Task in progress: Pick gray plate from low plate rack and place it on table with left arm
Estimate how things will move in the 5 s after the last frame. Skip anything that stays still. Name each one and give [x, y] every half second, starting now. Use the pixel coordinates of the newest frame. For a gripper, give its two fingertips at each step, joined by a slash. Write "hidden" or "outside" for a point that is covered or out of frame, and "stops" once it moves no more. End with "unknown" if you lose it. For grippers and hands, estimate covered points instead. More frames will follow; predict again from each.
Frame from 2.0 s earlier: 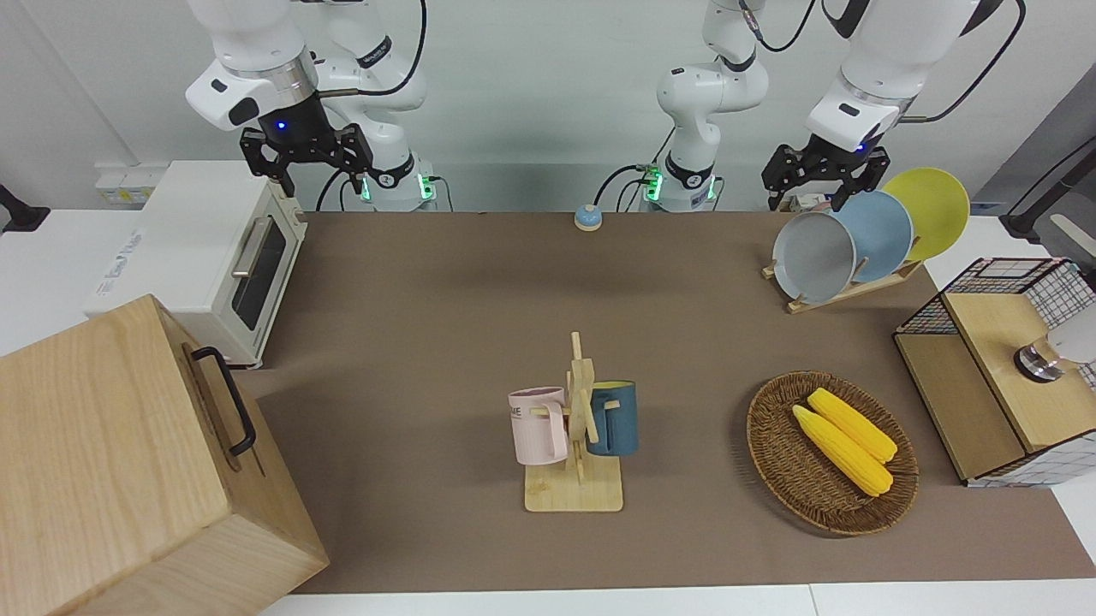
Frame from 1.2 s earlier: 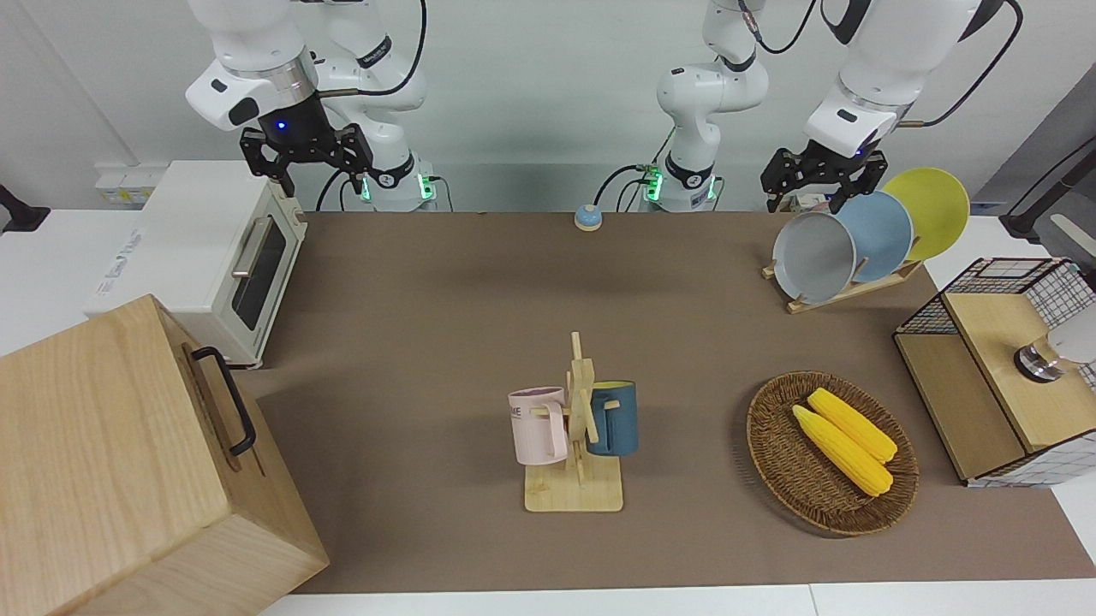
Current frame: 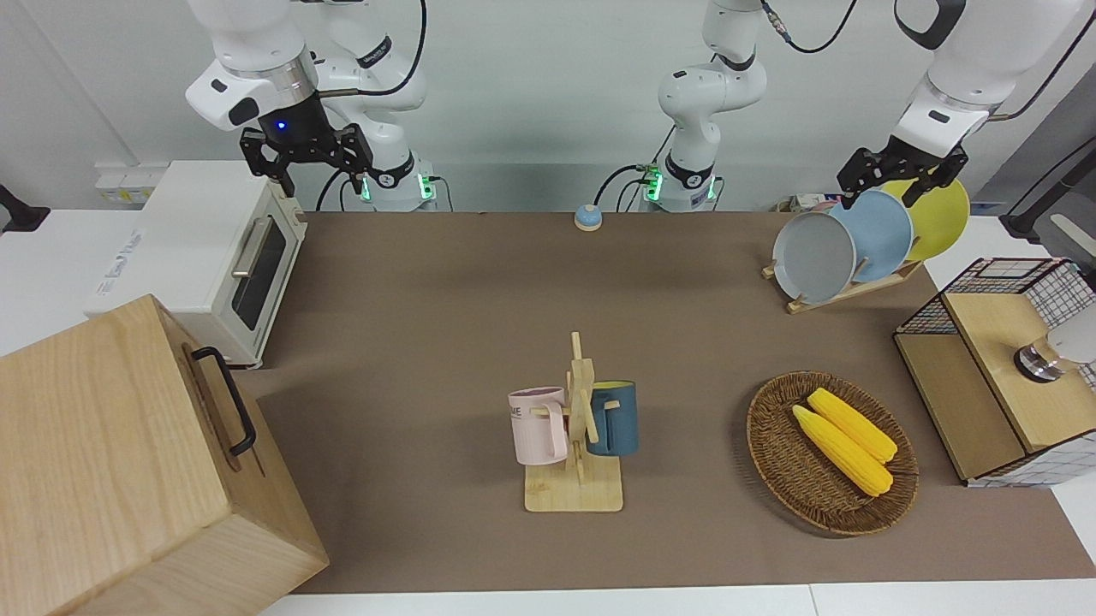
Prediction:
gray plate: [815, 257] [815, 257] [815, 257] [815, 257] [815, 257] [815, 256] [814, 255] [813, 255] [822, 248] [840, 234] [837, 216]
robot's left gripper: [847, 206]/[904, 203] [857, 210]/[911, 206] [848, 218]/[898, 214] [827, 226]/[874, 222] [820, 233]/[865, 231] [815, 241]/[858, 239] [827, 244]/[838, 243] [828, 243]/[834, 243] [836, 237]/[842, 236] [857, 218]/[863, 218] [855, 200]/[861, 200]

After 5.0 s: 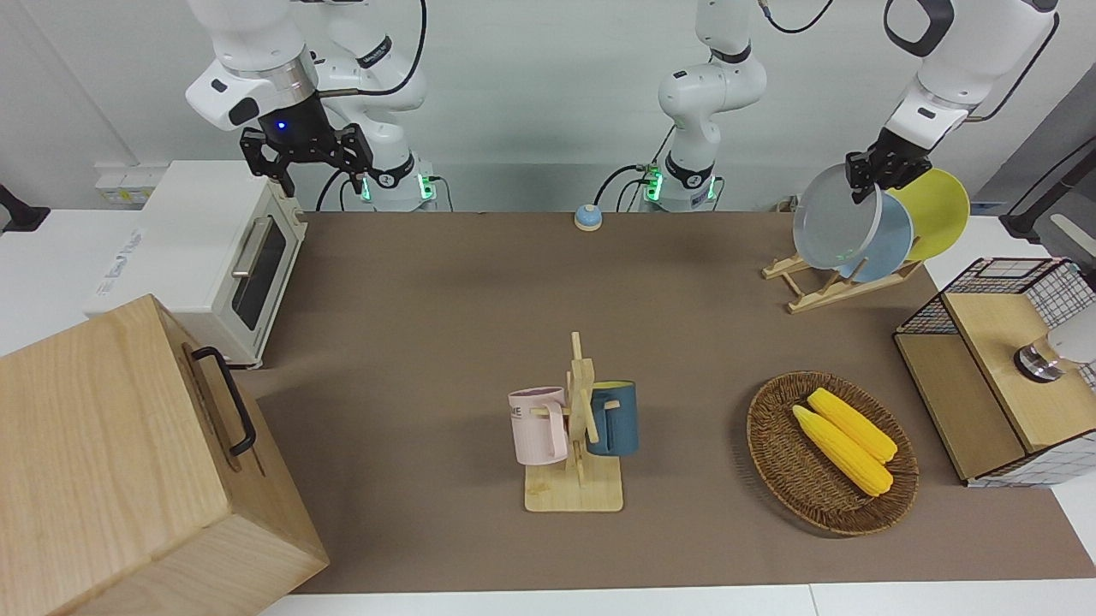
gray plate: [837, 216] [807, 209] [764, 219] [720, 230] [700, 243] [694, 253] [690, 259] [687, 265] [675, 274] stops
robot's left gripper: [855, 200]/[861, 200] [825, 194]/[831, 195] [783, 205]/[787, 207] [741, 222]/[746, 223] [721, 236]/[725, 238] [714, 247]/[717, 249] [710, 256]/[713, 258] [708, 261]/[712, 263] [699, 261]/[718, 269] [701, 258]/[731, 272] [729, 257]/[767, 266]

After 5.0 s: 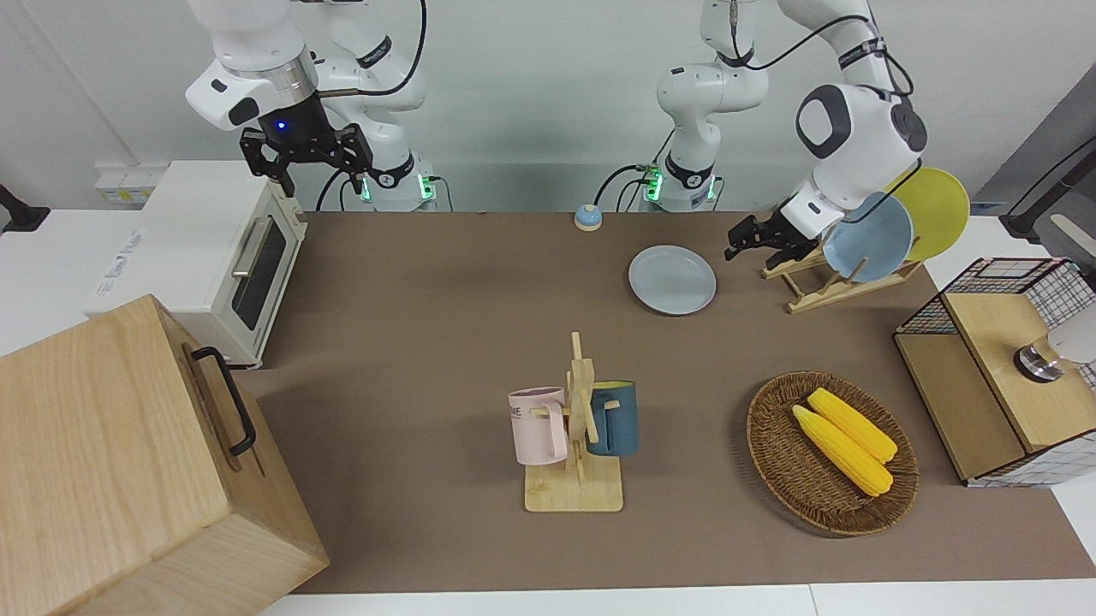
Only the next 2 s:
robot's left gripper: [729, 257]/[767, 266] [760, 224]/[808, 230] [772, 191]/[821, 197] [760, 192]/[814, 197] [760, 198]/[814, 203]

